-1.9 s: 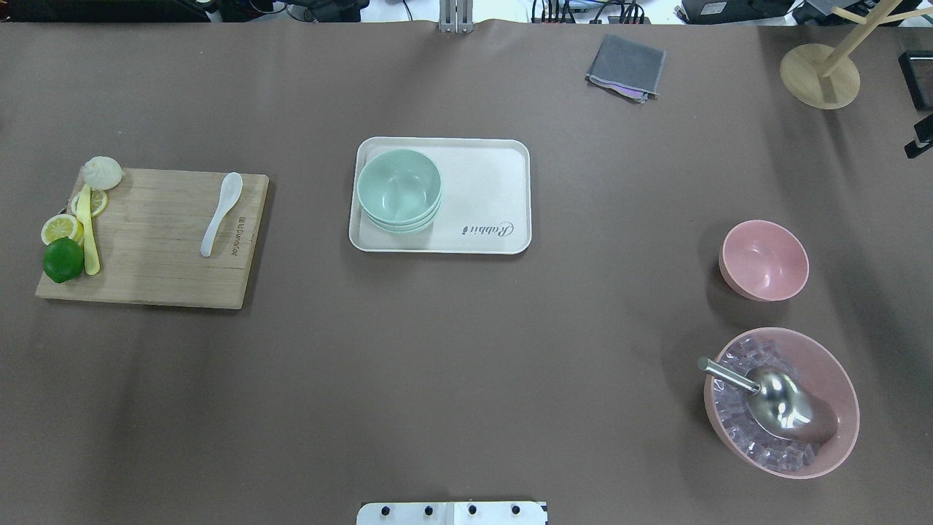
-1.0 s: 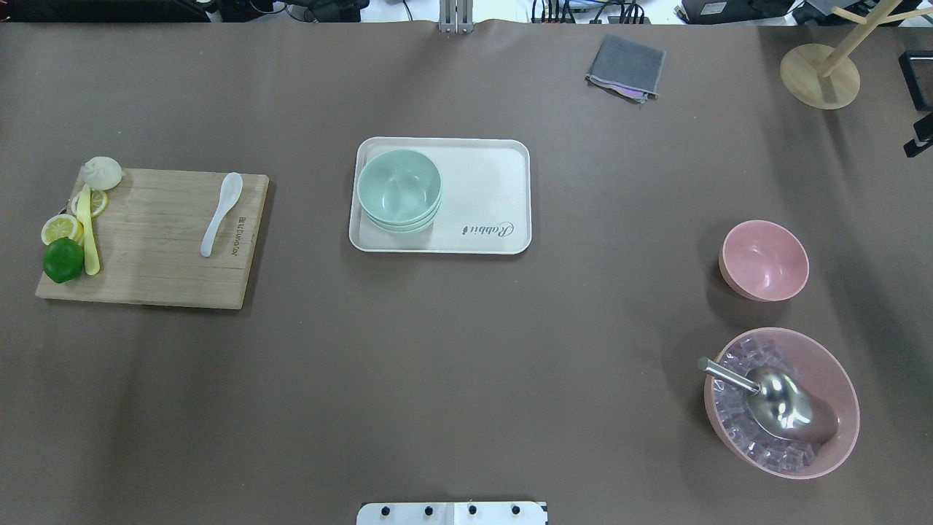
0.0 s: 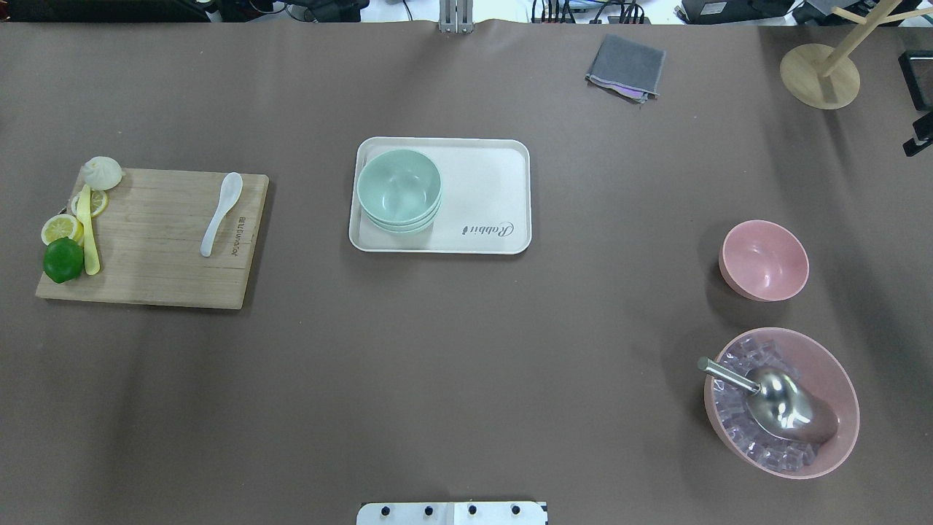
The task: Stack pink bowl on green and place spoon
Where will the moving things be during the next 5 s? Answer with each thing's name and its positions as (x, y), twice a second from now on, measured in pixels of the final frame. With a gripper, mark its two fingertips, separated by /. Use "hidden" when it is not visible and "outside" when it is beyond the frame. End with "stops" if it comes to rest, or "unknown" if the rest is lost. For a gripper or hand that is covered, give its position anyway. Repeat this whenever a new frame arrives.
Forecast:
robot's right gripper: (907, 153)/outside (907, 153)/outside (907, 154)/outside (907, 155)/outside (907, 155)/outside (908, 156)/outside (902, 150)/outside (867, 151)/(916, 147) (816, 175)/(858, 171) (770, 215)/(810, 214) (774, 248)/(812, 246)

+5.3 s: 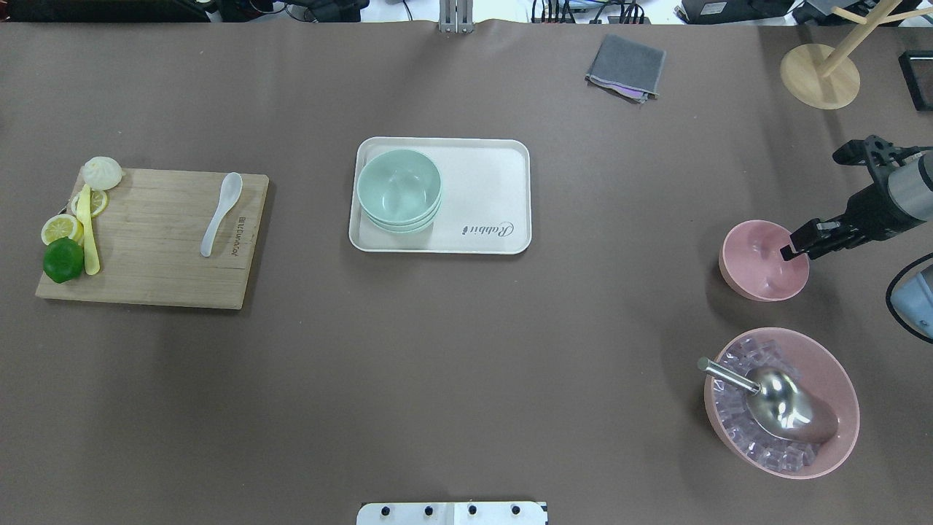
small pink bowl: (764, 261) (768, 260) (781, 237) (780, 214) (771, 194) (762, 182) (754, 172) (746, 162) (727, 140) (658, 120) (553, 120)
white spoon: (222, 210) (222, 210) (222, 210) (222, 210) (222, 210) (222, 210) (222, 210) (222, 210) (218, 196) (203, 171) (185, 151)
robot's left gripper: outside outside (2, 129)/(52, 137) (117, 141)/(168, 147) (165, 181)/(214, 192) (182, 208)/(223, 218) (193, 219)/(231, 229) (207, 225)/(221, 229) (213, 219)/(222, 221) (189, 184)/(197, 185) (172, 171)/(181, 172)
robot's right gripper: (780, 255)/(811, 253) (795, 260)/(797, 260) (808, 241)/(809, 241) (810, 218)/(812, 218) (799, 204)/(801, 204) (786, 188)/(788, 189) (778, 179)/(780, 180) (775, 176)/(777, 177) (761, 160)/(763, 161) (702, 134)/(704, 135) (561, 153)/(563, 154)

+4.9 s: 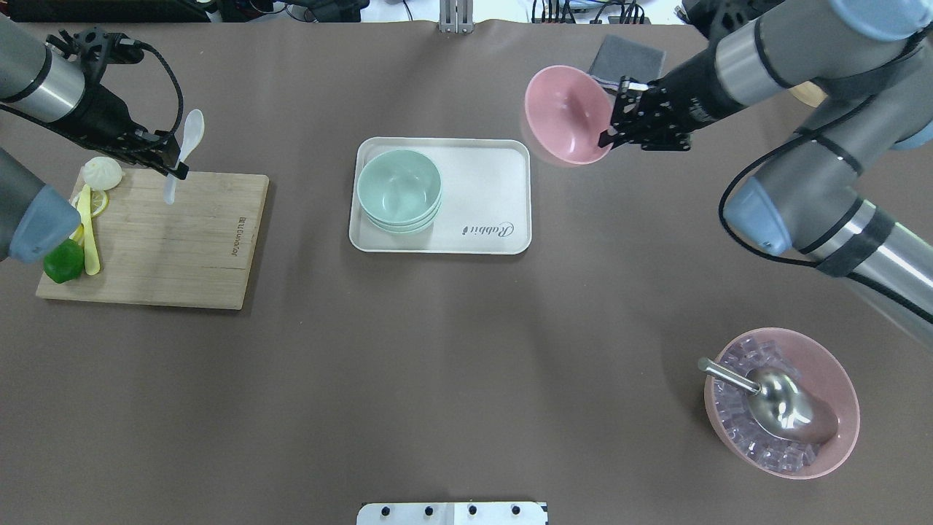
small pink bowl: (569, 115) (513, 133) (458, 150) (409, 165) (398, 167) (392, 171) (392, 178) stops
white spoon: (185, 152) (186, 150) (187, 149) (191, 145) (210, 137) (215, 139) (228, 140) (270, 145) (329, 147) (389, 150) (389, 172)
robot's left gripper: (175, 172)/(183, 173) (169, 172)/(178, 173) (175, 170)/(184, 171) (182, 165)/(191, 165) (203, 158)/(211, 158) (206, 159)/(215, 159) (207, 158)/(216, 158) (240, 156)/(249, 155) (337, 178)/(347, 178) (383, 168)/(393, 168) (381, 169)/(391, 169)
robot's right gripper: (603, 143)/(605, 144) (491, 179)/(493, 180) (455, 187)/(458, 189) (446, 191)/(448, 193) (433, 190)/(435, 192) (426, 188)/(429, 189) (422, 182)/(435, 191) (419, 147)/(462, 176) (442, 119)/(487, 152) (473, 110)/(518, 142) (501, 101)/(544, 134)

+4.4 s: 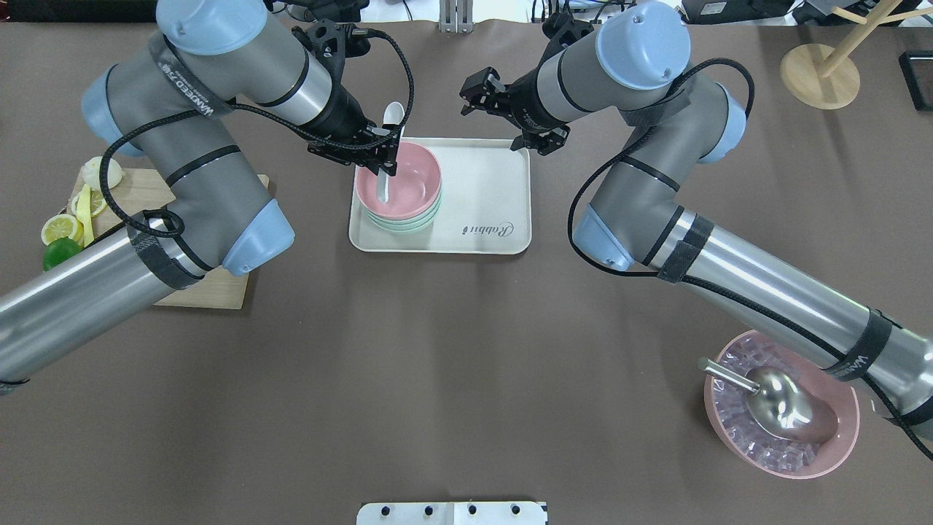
white spoon: (389, 147) (389, 169) (388, 191) stops
robot's left gripper: (382, 169)/(392, 169) (381, 169)/(391, 169) (377, 169)/(395, 169) (354, 165)/(406, 167) (276, 136)/(329, 136) (73, 48)/(132, 68) outside/(8, 99) outside outside outside outside
robot's right gripper: (469, 111)/(513, 143) (498, 102)/(541, 135) (516, 93)/(559, 126) (549, 76)/(592, 110) (656, 56)/(698, 88) (775, 95)/(821, 107) (854, 130)/(908, 123) outside outside outside outside

